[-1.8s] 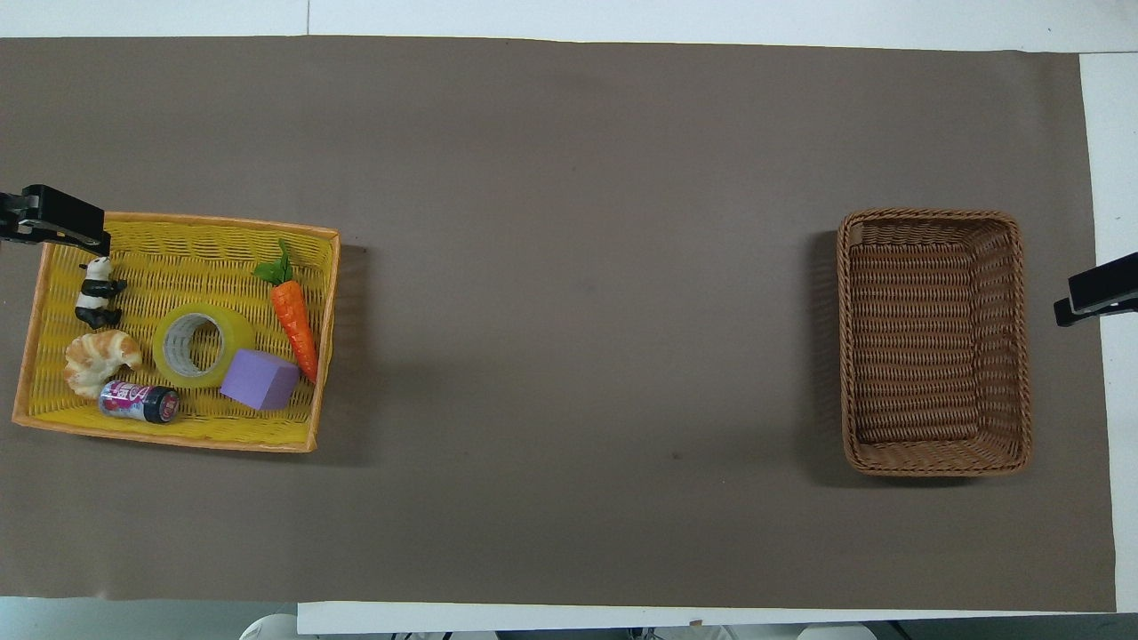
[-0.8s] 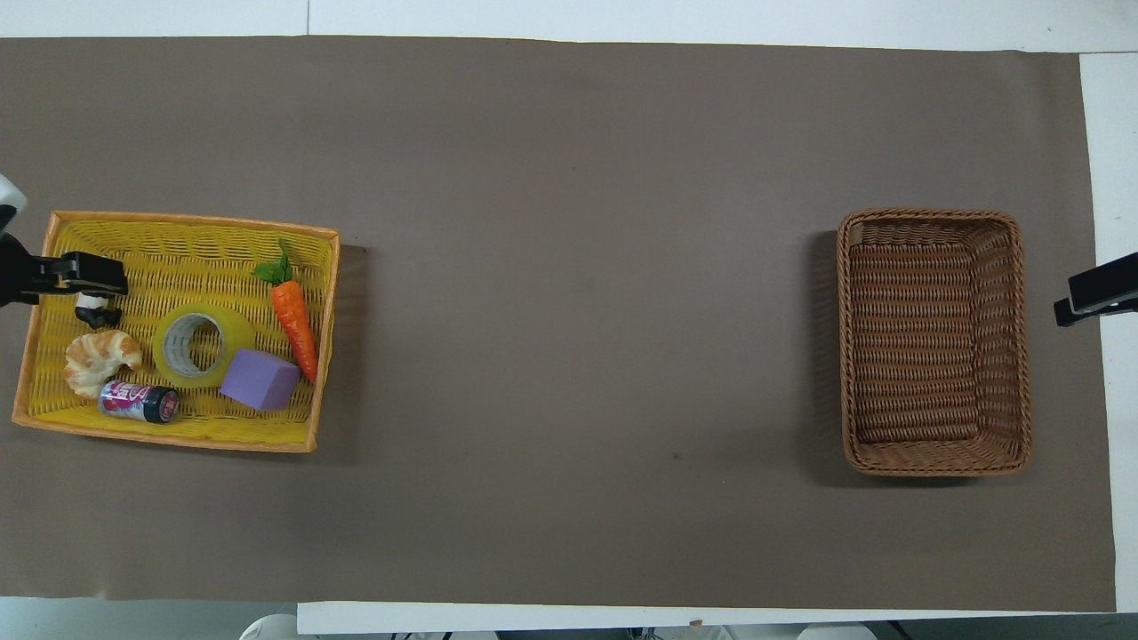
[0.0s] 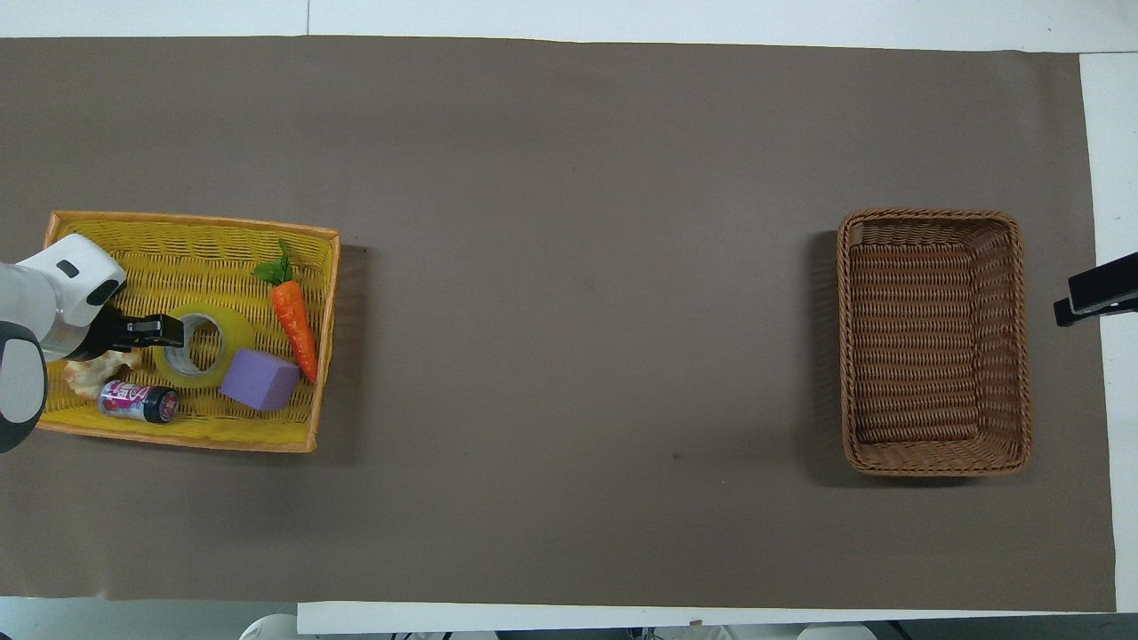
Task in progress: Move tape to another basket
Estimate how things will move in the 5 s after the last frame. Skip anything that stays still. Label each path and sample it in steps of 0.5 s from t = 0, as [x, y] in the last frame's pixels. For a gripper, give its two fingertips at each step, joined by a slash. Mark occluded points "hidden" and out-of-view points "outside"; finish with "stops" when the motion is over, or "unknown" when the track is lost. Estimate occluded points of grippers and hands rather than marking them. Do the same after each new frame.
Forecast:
yellow tape roll: [203, 345] [203, 345] [203, 345] [202, 337] [214, 306] [308, 232] [497, 260] [517, 262] stops
robot's left gripper: [180, 333]/[130, 337] [203, 344]/[157, 347] [213, 342]/[175, 345] [211, 343]/[178, 345] [181, 312]/[165, 313] [321, 234]/[303, 241] [488, 279]/[470, 287] stops
robot's right gripper: outside/[1063, 314] outside/[1063, 314] outside/[1063, 314] outside/[1063, 314] outside/[1063, 314] outside/[1063, 314] outside/[1061, 320] [1001, 289]/[933, 282] [749, 260]/[710, 237] [620, 251]/[585, 225] [589, 252]/[552, 229]

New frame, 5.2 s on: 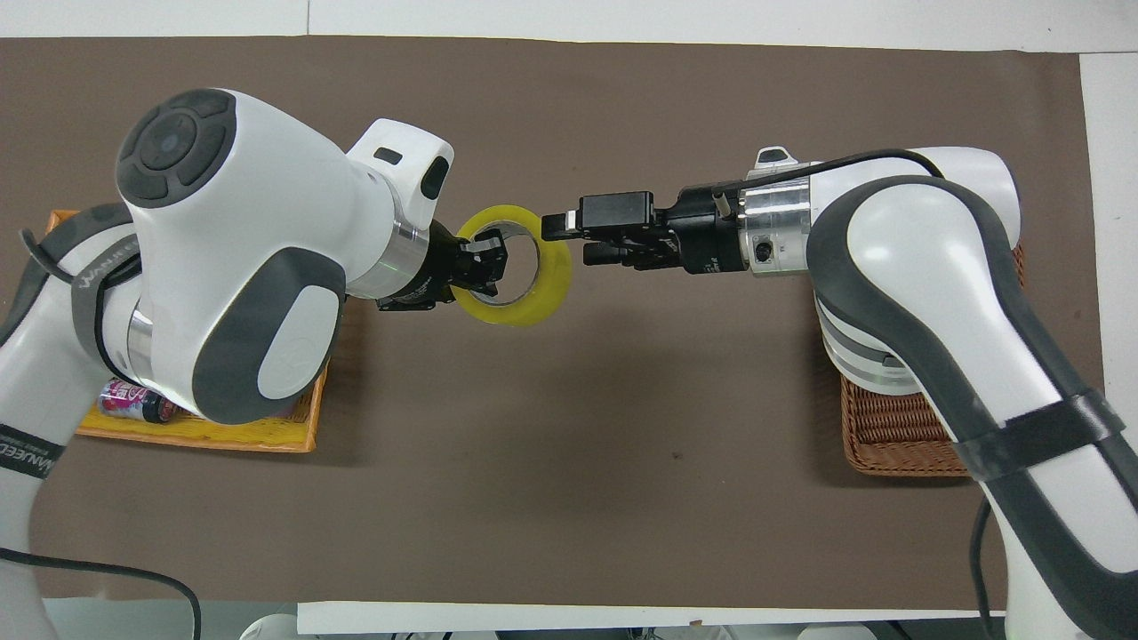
yellow tape roll: [510, 265] [507, 261] [503, 254] [501, 251] [501, 252] [609, 237] [831, 256] [948, 312] [926, 332] [913, 345] [913, 348]
robot's left gripper: [493, 282]/[475, 290] [490, 278]/[473, 285] [487, 270]/[469, 278] [485, 268]/[468, 276] [472, 201]/[404, 237] [207, 171]/[125, 201] [91, 191]/outside [87, 193]/outside [99, 237]/[1, 248] [104, 269]/[2, 277] [119, 264]/[18, 270]
robot's right gripper: [583, 256]/[545, 233] [568, 267]/[528, 247] [562, 268]/[528, 251] [553, 265]/[530, 254] [554, 267]/[530, 255] [636, 251]/[617, 241] [910, 267]/[907, 260] [973, 318]/[974, 318] [943, 333]/[943, 333] [940, 345]/[938, 345] [937, 346]/[934, 348]

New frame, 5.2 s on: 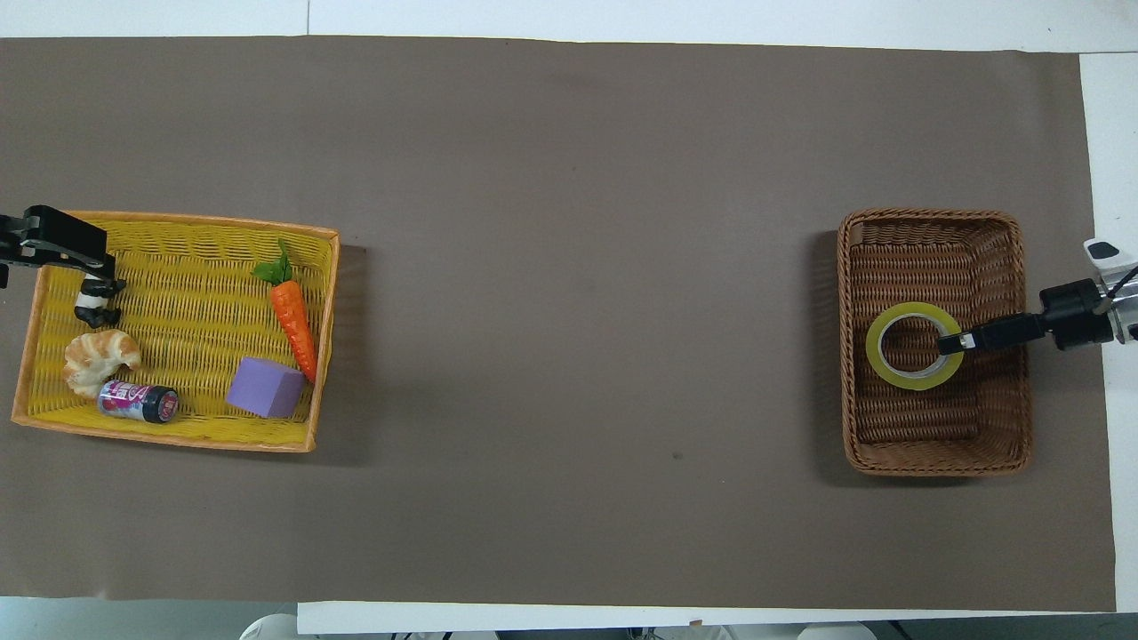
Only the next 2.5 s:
robot's right gripper: [940, 343]/[935, 346] [949, 339]/[942, 344] [988, 306]/[965, 331] [1031, 268]/[976, 304] [1126, 260]/[1036, 275] outside/[1062, 258]

